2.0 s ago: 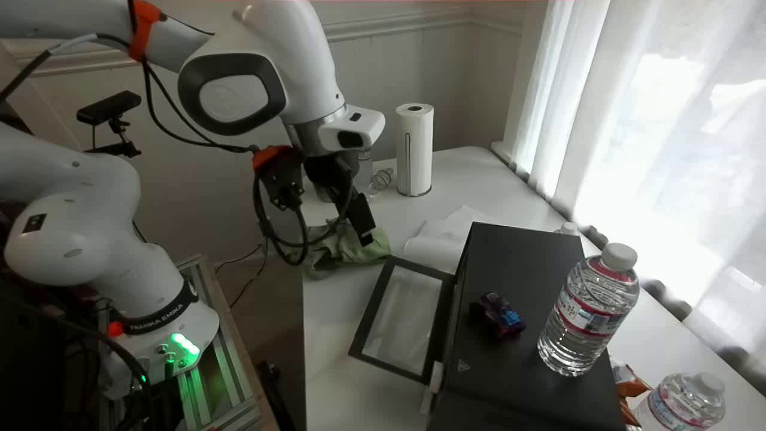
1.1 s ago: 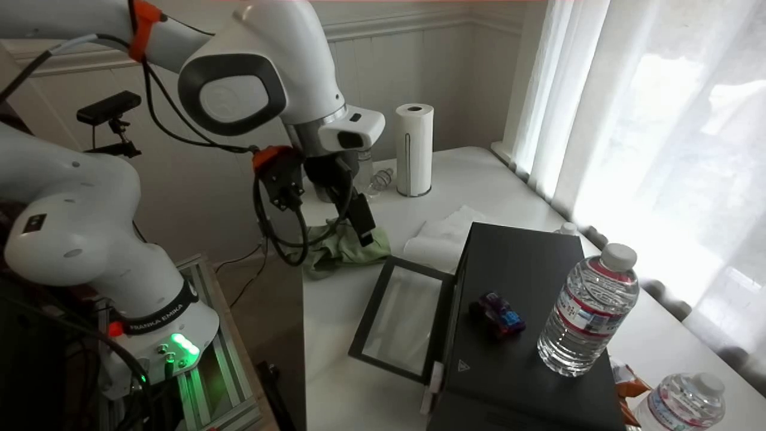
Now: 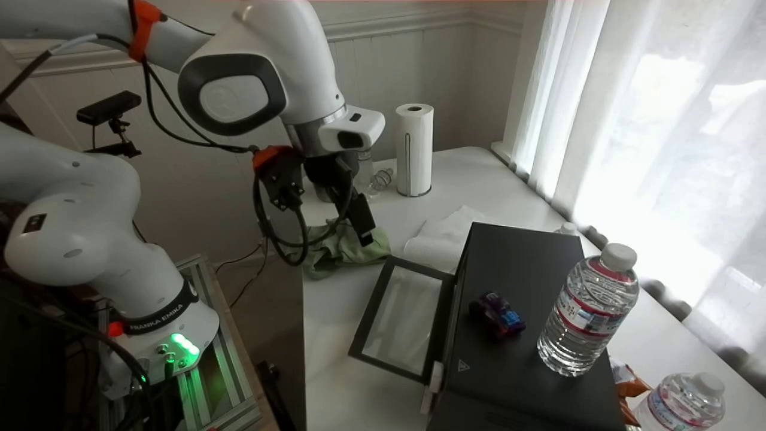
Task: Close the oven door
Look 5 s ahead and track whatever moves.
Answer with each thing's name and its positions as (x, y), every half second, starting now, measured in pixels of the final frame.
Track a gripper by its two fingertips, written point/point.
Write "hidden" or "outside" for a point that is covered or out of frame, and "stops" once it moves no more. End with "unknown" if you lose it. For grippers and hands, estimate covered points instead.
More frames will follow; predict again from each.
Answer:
gripper: (367, 243)/(348, 219) (366, 245)/(346, 228) (374, 225)/(349, 226) (370, 247)/(343, 248) (370, 253)/(343, 253) (373, 263)/(347, 266) (378, 271)/(355, 276) (385, 277)/(364, 282) (397, 278)/(378, 283) (399, 277)/(381, 283) (408, 260)/(392, 271)

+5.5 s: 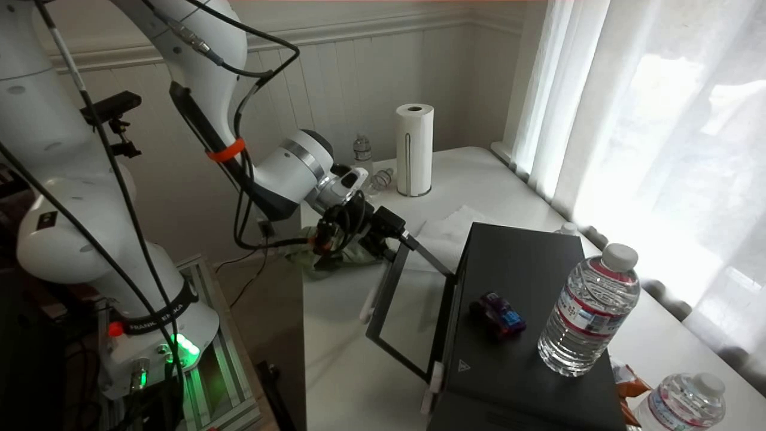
gripper: (415, 246)/(401, 261) (425, 214)/(413, 235) (427, 215)/(414, 235) (399, 243)/(378, 255) (382, 267)/(357, 275) (378, 275)/(352, 282) (388, 273)/(363, 282) (395, 279)/(372, 288) (401, 274)/(379, 285) (405, 267)/(384, 280) (415, 251)/(395, 267)

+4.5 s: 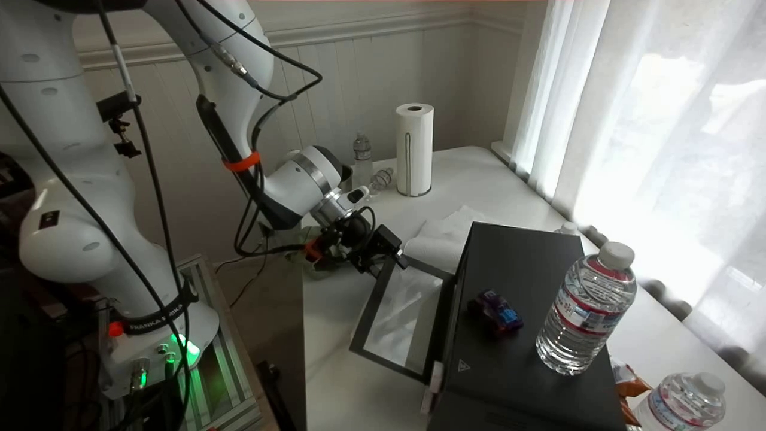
glass oven door with black frame: (407, 312) (411, 306) (418, 303) (424, 302) (424, 302) (424, 302) (424, 302) (426, 301) (428, 300) (437, 299) (446, 302)
gripper: (405, 266)/(384, 279) (415, 250)/(396, 266) (423, 237)/(405, 255) (432, 218)/(416, 240) (439, 225)/(423, 247) (441, 228)/(424, 249) (449, 226)/(435, 250) (453, 226)/(440, 251) (458, 220)/(448, 247) (457, 208)/(452, 236) (432, 194)/(430, 223)

